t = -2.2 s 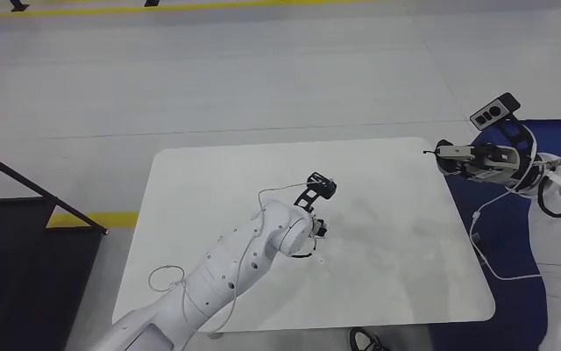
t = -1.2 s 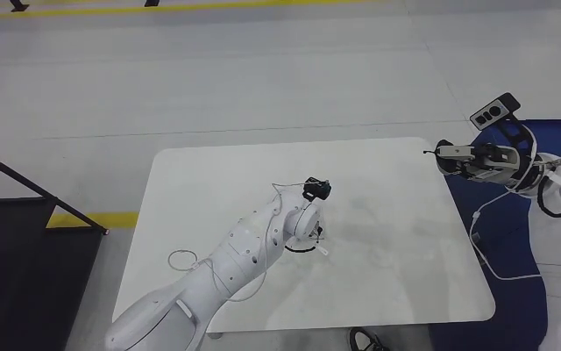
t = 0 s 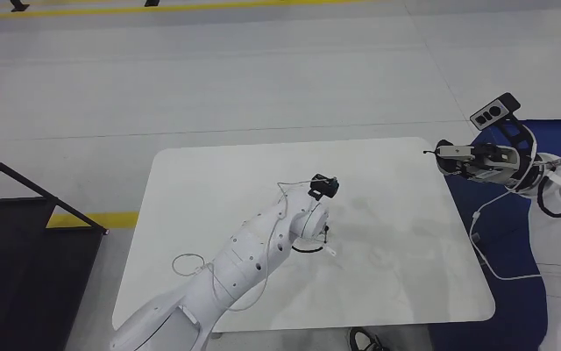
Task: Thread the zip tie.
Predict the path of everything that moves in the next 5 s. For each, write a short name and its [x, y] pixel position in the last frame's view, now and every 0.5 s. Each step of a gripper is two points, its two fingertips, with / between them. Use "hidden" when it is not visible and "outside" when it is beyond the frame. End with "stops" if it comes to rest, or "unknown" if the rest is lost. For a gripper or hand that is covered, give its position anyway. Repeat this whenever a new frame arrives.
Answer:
black zip tie: hidden [336, 219] [352, 230] [363, 251] [362, 234] [362, 213] [366, 211] [366, 194] [366, 197] [370, 205] [374, 207]
black zip tie: [448, 155] [448, 155] [457, 150] [449, 159] [427, 185] [437, 188] [431, 191] [429, 196] [428, 198] [426, 207] [425, 215]
robot's left gripper: [317, 225]/[317, 225] [336, 219]/[337, 219] [354, 230]/[354, 230] [366, 251]/[366, 251] [366, 235]/[366, 234] [367, 213]/[367, 212] [368, 192]/[368, 191] [376, 194]/[376, 193] [376, 194]/[376, 193] [370, 196]/[370, 195] [382, 212]/[382, 211]
robot's right gripper: [435, 151]/[434, 152] [435, 151]/[434, 152] [444, 146]/[443, 147] [435, 155]/[435, 155] [413, 184]/[412, 184] [425, 187]/[424, 187] [414, 196]/[413, 196] [416, 195]/[415, 195] [416, 195]/[415, 195] [412, 213]/[412, 213] [412, 215]/[412, 215]

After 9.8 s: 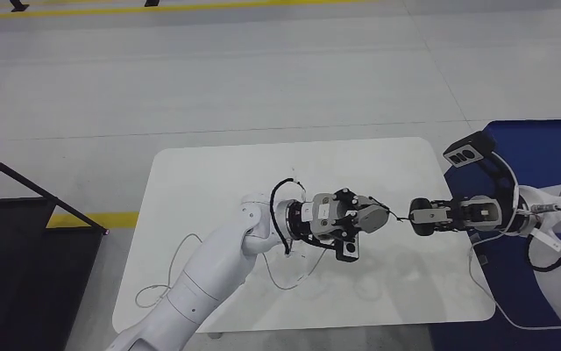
black zip tie: [386, 209] [383, 216] [391, 199] [398, 183] [403, 172] [404, 164] [405, 161] [405, 161] [391, 173] [385, 180] [385, 180]
black zip tie: [422, 218] [418, 221] [426, 208] [434, 196] [438, 187] [440, 181] [440, 179] [440, 179] [427, 189] [420, 196] [420, 196]
robot's left gripper: [391, 210]/[391, 209] [390, 249]/[387, 191] [372, 252]/[365, 171] [370, 230]/[359, 161] [345, 190]/[344, 153] [320, 177]/[350, 172] [316, 167]/[375, 203] [356, 214]/[407, 249] [362, 207]/[413, 242] [371, 188]/[422, 213] [361, 185]/[405, 204]
robot's right gripper: [409, 218]/[408, 218] [405, 221]/[405, 221] [413, 202]/[412, 202] [426, 189]/[425, 189] [427, 183]/[427, 183] [430, 177]/[429, 177] [429, 176]/[428, 176] [429, 176]/[428, 176] [427, 176]/[427, 177] [408, 193]/[407, 193] [408, 193]/[407, 193]

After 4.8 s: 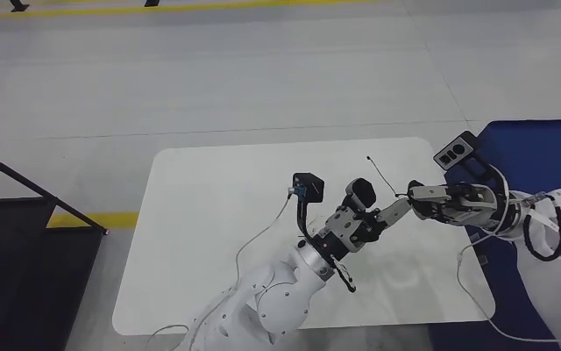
robot's left gripper: [366, 184]/[411, 203] [369, 190]/[407, 208] [384, 187]/[406, 197] [390, 190]/[406, 198] [398, 195]/[398, 195] [394, 196]/[405, 202] [396, 196]/[406, 202] [404, 195]/[405, 195] stops

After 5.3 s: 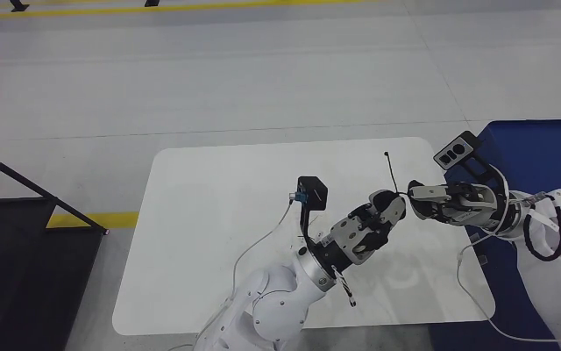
black zip tie: [393, 178] [387, 179] [405, 195] [404, 197] [412, 199] [417, 209] [410, 232] [397, 222] [378, 191] [353, 201] [329, 220]
black zip tie: [420, 196] [420, 194] [439, 181] [443, 180] [437, 181] [429, 191] [424, 214] [408, 203] [385, 170] [351, 185] [324, 208]
robot's left gripper: [404, 197]/[404, 197] [404, 199]/[404, 199] [400, 205]/[400, 205] [399, 206]/[400, 206] [395, 205]/[396, 206] [342, 187]/[385, 206] [260, 187]/[310, 215] [258, 200]/[308, 234] stops
robot's right gripper: [408, 193]/[407, 193] [407, 192]/[407, 192] [430, 178]/[429, 178] [430, 177]/[429, 178] [434, 175]/[434, 176] [444, 177]/[444, 178] [442, 194]/[441, 194] [387, 225]/[386, 226] [381, 218]/[380, 219] [342, 185]/[342, 186] [317, 204]/[317, 204]

